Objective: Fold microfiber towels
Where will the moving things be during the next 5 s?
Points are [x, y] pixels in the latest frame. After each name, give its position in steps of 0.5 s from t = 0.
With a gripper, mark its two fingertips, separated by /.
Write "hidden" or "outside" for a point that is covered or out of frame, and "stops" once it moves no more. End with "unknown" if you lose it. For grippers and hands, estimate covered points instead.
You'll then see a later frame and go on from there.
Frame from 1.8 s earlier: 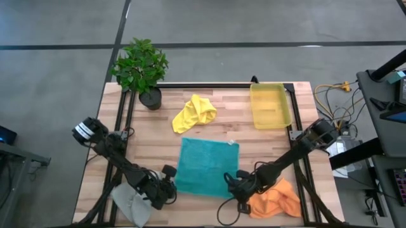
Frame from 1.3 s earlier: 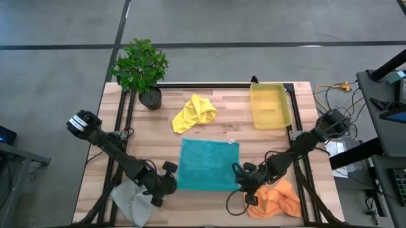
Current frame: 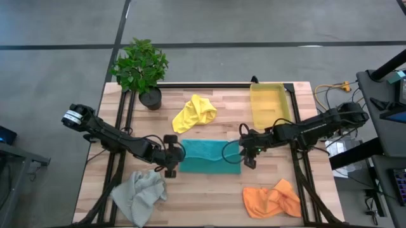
robot's left gripper: [183, 156]/[183, 156] [184, 151]/[184, 151] [183, 145]/[183, 145] [183, 142]/[183, 142] [185, 138]/[186, 141] [186, 149]/[186, 150] [186, 163]/[186, 163] [191, 176]/[191, 176] [190, 154]/[190, 154] [186, 156]/[186, 156] [192, 184]/[192, 184]
robot's right gripper: [240, 154]/[240, 154] [239, 148]/[239, 148] [239, 145]/[239, 145] [238, 141]/[238, 141] [238, 143]/[239, 140] [235, 156]/[235, 154] [234, 158]/[234, 158] [238, 147]/[238, 147] [230, 150]/[230, 150] [233, 153]/[233, 153] [233, 149]/[233, 149]

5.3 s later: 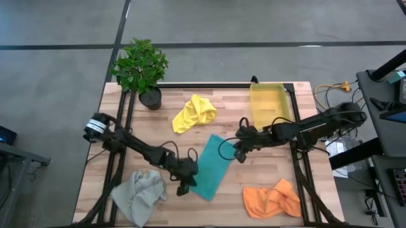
teal microfiber towel: [211, 167] [211, 167] [211, 166] [211, 166] [207, 161] [205, 158] stops
robot's left gripper: [197, 184]/[197, 184] [210, 153]/[210, 153] [220, 148]/[220, 148] [216, 139]/[216, 139] [201, 130]/[201, 130] [192, 145]/[192, 145] [184, 175]/[184, 175] [190, 182]/[187, 185] [194, 184]/[191, 187] [190, 184]/[189, 185] [189, 184]/[189, 184]
robot's right gripper: [233, 146]/[233, 146] [235, 149]/[235, 149] [237, 148]/[237, 148] [240, 147]/[240, 147] [240, 146]/[240, 146] [226, 155]/[226, 155] [223, 180]/[223, 177] [219, 182]/[219, 178] [220, 182]/[220, 179] [220, 182]/[220, 179] [218, 185]/[217, 180]

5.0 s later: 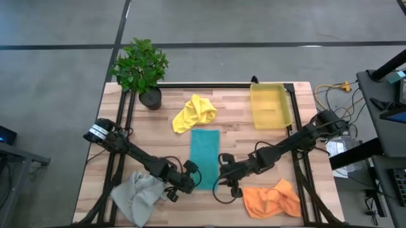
teal microfiber towel: [204, 159] [205, 158] [206, 158] [206, 157] [208, 159] [209, 160] [211, 162] [211, 160] [210, 157] [211, 154] [210, 150]
robot's left gripper: [189, 184]/[189, 184] [191, 184]/[191, 184] [191, 183]/[191, 183] [191, 182]/[191, 182] [190, 191]/[190, 191] [193, 183]/[193, 183] [197, 173]/[197, 173] [197, 160]/[197, 160] [198, 150]/[198, 150] [199, 145]/[199, 145] [199, 140]/[199, 140]
robot's right gripper: [218, 185]/[217, 180] [217, 189]/[213, 183] [218, 188]/[216, 185] [219, 185]/[219, 185] [222, 193]/[222, 193] [222, 190]/[222, 190] [223, 172]/[223, 172] [223, 160]/[223, 160] [223, 152]/[223, 152] [223, 146]/[223, 146] [224, 141]/[224, 141]

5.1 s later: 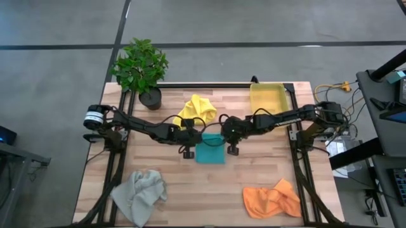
robot's left gripper: [198, 138]/[198, 138] [197, 129]/[198, 132] [198, 134]/[199, 138] [194, 149]/[195, 152] [186, 163]/[186, 167] [180, 178]/[180, 182] [180, 178]/[181, 181] [181, 178]/[181, 181] [181, 177]/[182, 181] [183, 174]/[183, 178] [187, 164]/[188, 168]
robot's right gripper: [224, 140]/[224, 140] [221, 137]/[222, 133] [221, 144]/[222, 140] [221, 165]/[222, 162] [219, 170]/[219, 166] [220, 165]/[217, 155] [224, 163]/[220, 154] [221, 162]/[219, 154] [222, 159]/[221, 157] [220, 159]/[220, 159] [217, 155]/[217, 155]

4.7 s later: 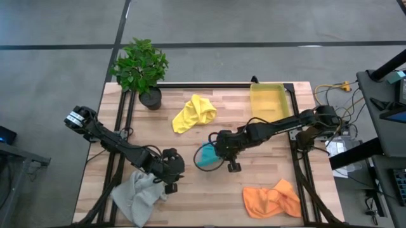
teal microfiber towel: [211, 153] [211, 153] [223, 132] [238, 109] [240, 96] [249, 96] [254, 96] [258, 97] [263, 99] [265, 102] [267, 105]
robot's left gripper: [184, 171]/[184, 175] [188, 163]/[189, 167] [188, 162]/[189, 166] [190, 157]/[190, 160] [189, 153]/[190, 157] [189, 153]/[190, 156] [190, 152]/[191, 155] stops
robot's right gripper: [220, 158]/[220, 158] [220, 150]/[220, 150] [232, 125]/[232, 125] [245, 105]/[245, 104] [246, 94]/[246, 94] [256, 95]/[257, 95] [267, 98]/[267, 98] [274, 99]/[274, 99] [278, 100]/[278, 100] [277, 103]/[277, 103] [279, 107]/[279, 107]

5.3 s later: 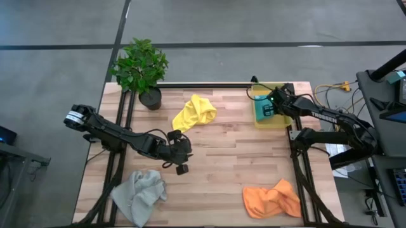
teal microfiber towel: [268, 107] [269, 107] [269, 107] [269, 105] [268, 103] [268, 102] [268, 102] [268, 101] [268, 100] stops
robot's right gripper: [276, 107]/[276, 107] [274, 106]/[278, 106] [261, 103]/[263, 103] [260, 104]/[260, 104] [263, 94]/[263, 94] [267, 99]/[267, 99] [266, 99]/[266, 99] [265, 96]/[265, 96] [262, 100]/[262, 100] [263, 94]/[263, 94] [253, 83]/[253, 83]

